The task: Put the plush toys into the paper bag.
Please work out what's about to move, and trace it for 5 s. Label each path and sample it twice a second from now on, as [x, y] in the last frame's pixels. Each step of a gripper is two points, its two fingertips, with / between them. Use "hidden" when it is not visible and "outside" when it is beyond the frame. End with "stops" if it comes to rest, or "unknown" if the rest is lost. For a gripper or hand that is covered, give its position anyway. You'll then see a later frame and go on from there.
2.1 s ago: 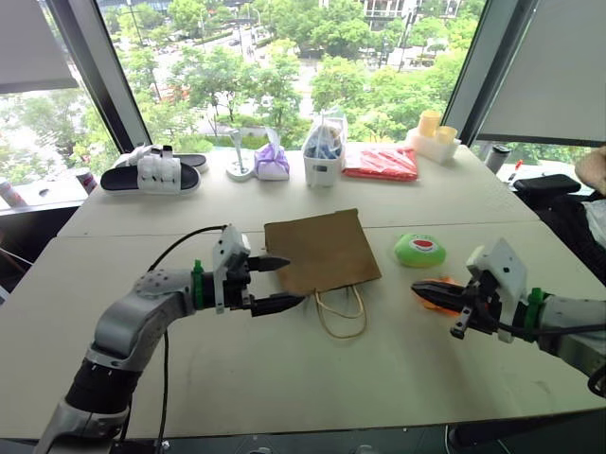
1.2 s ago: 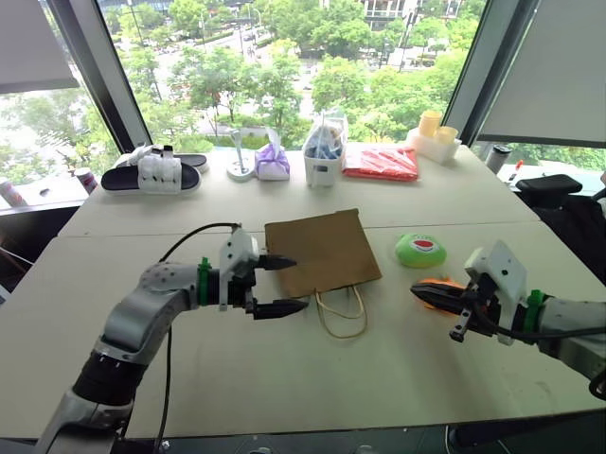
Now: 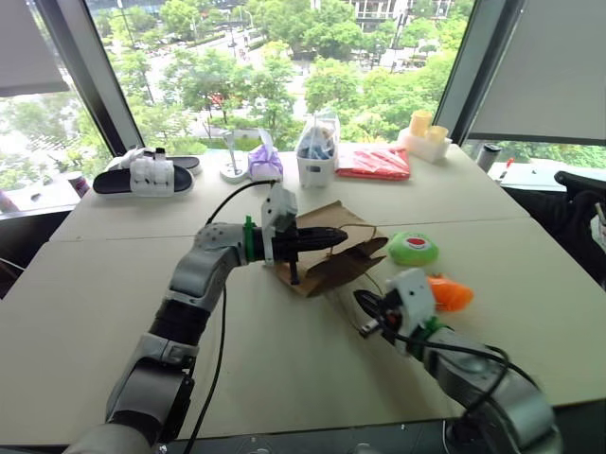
brown paper bag: [327, 250] [319, 245] [315, 241] [323, 253] [324, 253] [322, 254] [317, 257] [305, 261] [303, 265] stops
orange plush toy: [442, 292] [437, 291] [438, 291] [441, 291] [444, 290] [411, 280] [332, 268] [336, 258] [417, 245] [357, 262] [323, 273]
left gripper: [347, 234]/[347, 236] [323, 187]/[324, 190] [308, 151]/[309, 154] [330, 207]/[331, 210] [332, 207]/[333, 209] [331, 201]/[332, 204] [335, 198]/[336, 201] [339, 201]/[340, 203] [329, 206]/[330, 209] stops
right gripper: [356, 291]/[353, 293] [333, 282]/[330, 284] [335, 271]/[332, 274] [398, 266]/[385, 273] [452, 282]/[424, 296] [419, 272]/[397, 287] [338, 253]/[316, 270] [336, 242]/[312, 260] [419, 235]/[396, 251] [359, 248]/[338, 270] [328, 251]/[304, 273]

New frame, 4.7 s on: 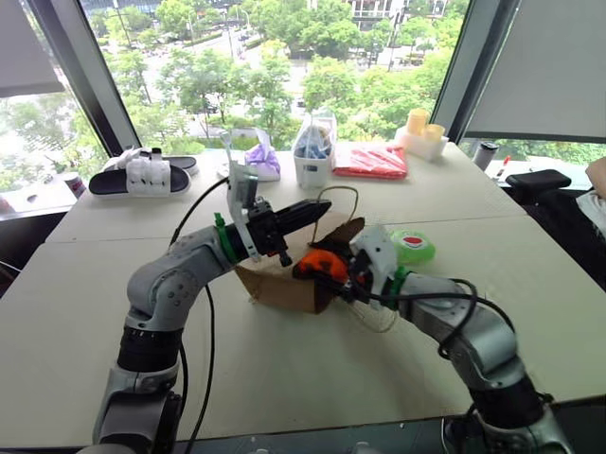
brown paper bag: [301, 263] [301, 266] [301, 267] [302, 269] [302, 270] [300, 271] [301, 270] [302, 270] [302, 270] [303, 270] [327, 270]
orange plush toy: [328, 268] [320, 276] [315, 279] [315, 280] [315, 281] [316, 283] [319, 282] [320, 282] [320, 282] [321, 282] hidden
green plush toy: [410, 247] [413, 248] [414, 247] [415, 245] [416, 244] [401, 241] [357, 249] [333, 255] [324, 256] [322, 254] hidden
right gripper: [330, 251]/[306, 272] [326, 252]/[302, 274] [352, 240]/[329, 260] [384, 238]/[360, 253] [416, 236]/[391, 246] [410, 234]/[387, 243] [358, 241]/[338, 253] [335, 244]/[314, 262] [367, 264]/[341, 286] [382, 288]/[365, 301] [377, 255]/[372, 260]

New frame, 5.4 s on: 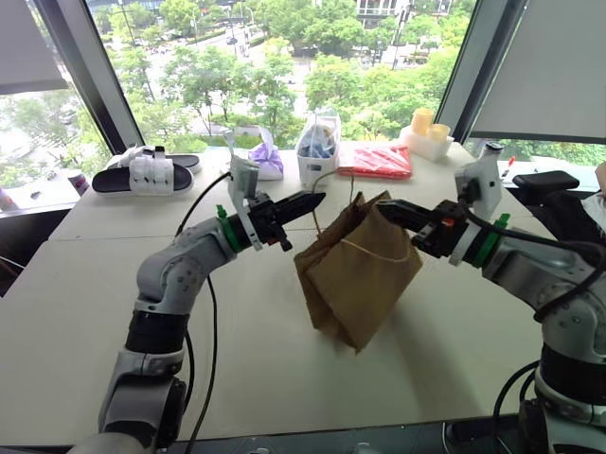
brown paper bag: [358, 271] [348, 274] [345, 271] [349, 272] [351, 272] [352, 274] [354, 278] [355, 282] [352, 279] [349, 276] [347, 274]
left gripper: [325, 193]/[326, 196] [336, 195]/[337, 198] [327, 197]/[336, 206] [291, 220]/[310, 241] [284, 243]/[298, 266] [301, 257]/[311, 275] [322, 266]/[325, 275] [330, 269]/[331, 274] [310, 258]/[312, 270] [290, 247]/[294, 266] [278, 240]/[283, 264]
right gripper: [378, 201]/[376, 204] [383, 227]/[381, 230] [396, 223]/[382, 236] [440, 213]/[405, 236] [421, 260]/[403, 268] [378, 286]/[376, 289] [370, 278]/[368, 281] [378, 275]/[376, 278] [402, 277]/[400, 280] [427, 280]/[425, 282] [441, 281]/[439, 284]

